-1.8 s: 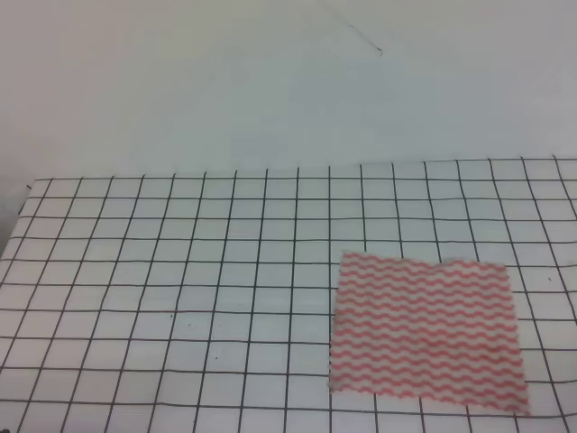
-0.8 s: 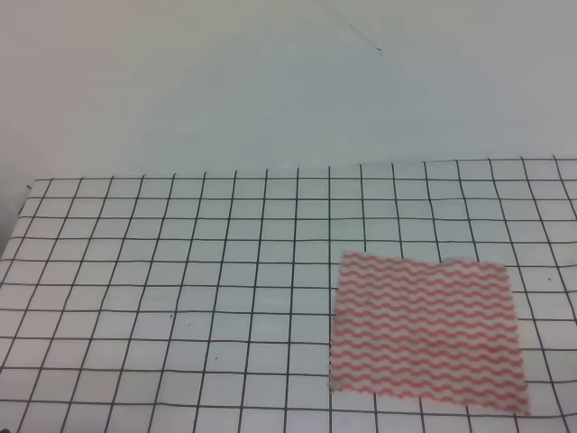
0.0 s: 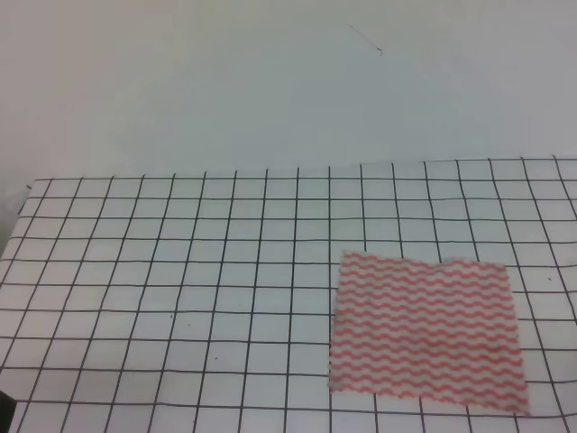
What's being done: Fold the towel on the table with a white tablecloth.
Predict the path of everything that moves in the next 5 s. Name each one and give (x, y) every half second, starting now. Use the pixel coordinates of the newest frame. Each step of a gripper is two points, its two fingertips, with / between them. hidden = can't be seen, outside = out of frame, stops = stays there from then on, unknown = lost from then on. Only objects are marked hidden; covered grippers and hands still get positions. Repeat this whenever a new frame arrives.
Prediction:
left gripper: (15, 402)/(11, 398) (31, 397)/(24, 390) (46, 393)/(38, 383) (94, 372)/(87, 360) (162, 340)/(160, 327) (221, 316)/(222, 302) (238, 323)/(240, 308) (250, 331)/(252, 316) (254, 340)/(257, 324) (256, 345)/(259, 328) (256, 345)/(259, 328)
right gripper: outside outside outside outside outside (542, 388)/(538, 369) (526, 399)/(521, 368) (510, 404)/(506, 364) (500, 402)/(496, 360) (501, 397)/(495, 355) (507, 357)/(497, 325)

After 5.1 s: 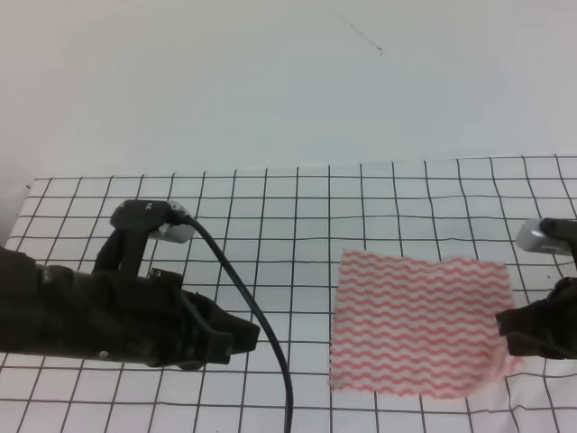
pink and white wavy-striped towel: (425, 324) (427, 328) (427, 328) (427, 328) (427, 325) (423, 318) (423, 312) (423, 311) (423, 311) (423, 311) (423, 305)
left gripper: (256, 345)/(259, 328) (250, 352)/(254, 336) (248, 359)/(252, 342) (248, 359)/(252, 342) (244, 360)/(249, 343) (262, 333)/(268, 319) (327, 352)/(337, 340) (344, 382)/(365, 363) (347, 396)/(372, 371) (348, 397)/(370, 365) (351, 369)/(373, 332)
right gripper: (509, 350)/(498, 320) (536, 374)/(518, 351) (545, 423)/(520, 390) (542, 431)/(511, 407) (527, 426)/(504, 387) (513, 400)/(494, 358) (502, 378)/(490, 336) (499, 373)/(490, 332) (499, 373)/(490, 332) (496, 369)/(486, 327) (485, 352)/(477, 307)

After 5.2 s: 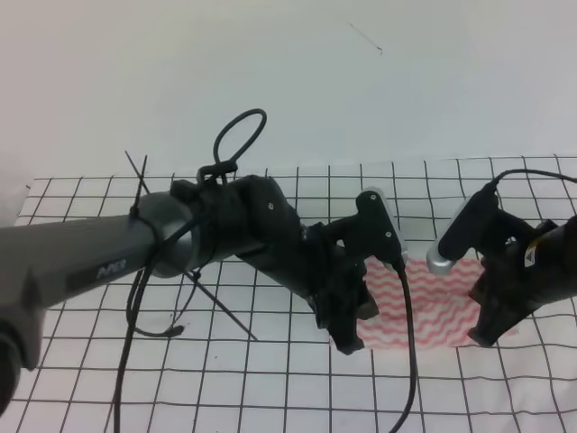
left gripper: (353, 350)/(375, 312) (350, 333)/(369, 296) (351, 304)/(367, 266) (344, 293)/(359, 256) (341, 290)/(355, 253) (302, 262)/(313, 235) (263, 233)/(271, 216) (244, 229)/(251, 216) (238, 242)/(244, 228) (234, 249)/(241, 235) (234, 249)/(241, 235)
right gripper: (479, 343)/(472, 295) (483, 328)/(477, 279) (485, 322)/(481, 273) (480, 327)/(476, 279) (476, 322)/(472, 274) (445, 291)/(439, 260) (414, 260)/(406, 246) (401, 257)/(388, 250) (398, 272)/(379, 266) (397, 274)/(374, 269) (398, 258)/(375, 251)

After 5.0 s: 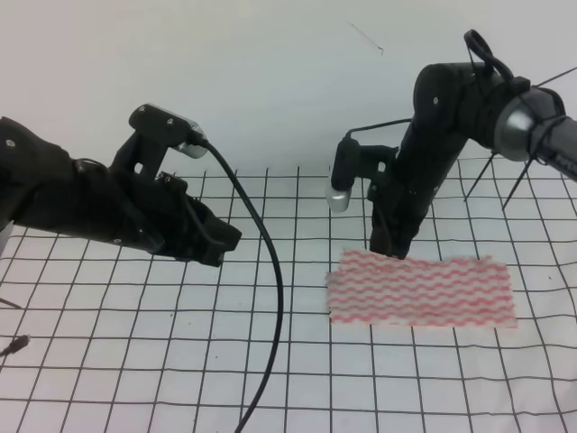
left gripper: (234, 249)/(241, 235) (236, 250)/(242, 235) (236, 250)/(242, 235) (237, 248)/(242, 234) (238, 248)/(243, 234) (239, 248)/(245, 234) (241, 250)/(247, 236) (243, 252)/(249, 237) (246, 249)/(252, 234) (247, 249)/(254, 234) (250, 253)/(256, 239)
right gripper: (398, 258)/(375, 251) (391, 280)/(367, 281) (391, 283)/(366, 281) (394, 278)/(371, 273) (395, 270)/(375, 263) (394, 263)/(378, 253) (396, 250)/(383, 240) (423, 223)/(415, 218) (485, 240)/(475, 232) (491, 256)/(482, 248) (491, 278)/(481, 271)

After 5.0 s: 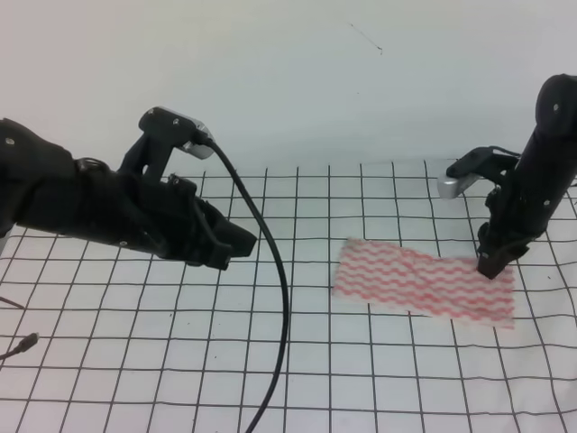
pink and white wavy-striped towel: (424, 282) (425, 281) (428, 280) (433, 279) (434, 279) (434, 279) (434, 278) (434, 277) (460, 271) (467, 271) (467, 271)
right gripper: (491, 278)/(481, 271) (499, 268)/(488, 261) (509, 264)/(498, 258) (510, 263)/(500, 256) (519, 268)/(504, 265) (525, 281)/(502, 283) (519, 281)/(497, 281) (508, 273)/(490, 274) (526, 254)/(518, 253) (546, 249)/(533, 249) (564, 261)/(532, 266)

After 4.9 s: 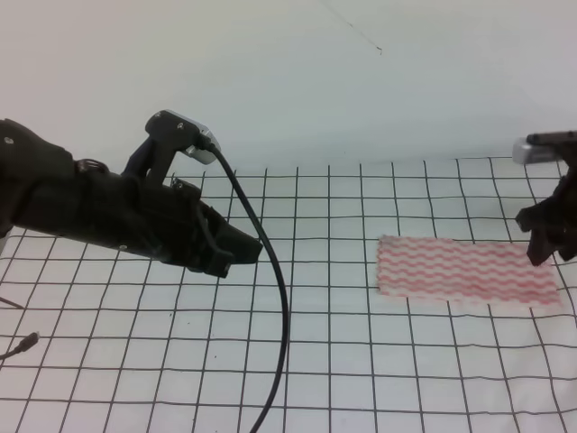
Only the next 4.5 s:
pink and white wavy-striped towel: (467, 271) (467, 271) (467, 271) (467, 271) (466, 270) (465, 270) (463, 269) (445, 267) (424, 265) (415, 267)
right gripper: (566, 259)/(534, 264) (556, 269)/(526, 273) (560, 273)/(530, 276) (565, 275)/(538, 278) (555, 277)/(538, 279) (547, 275)/(534, 276) (540, 273)/(530, 273) (499, 267)/(490, 268) (450, 261)/(442, 262) (423, 262)/(415, 263)

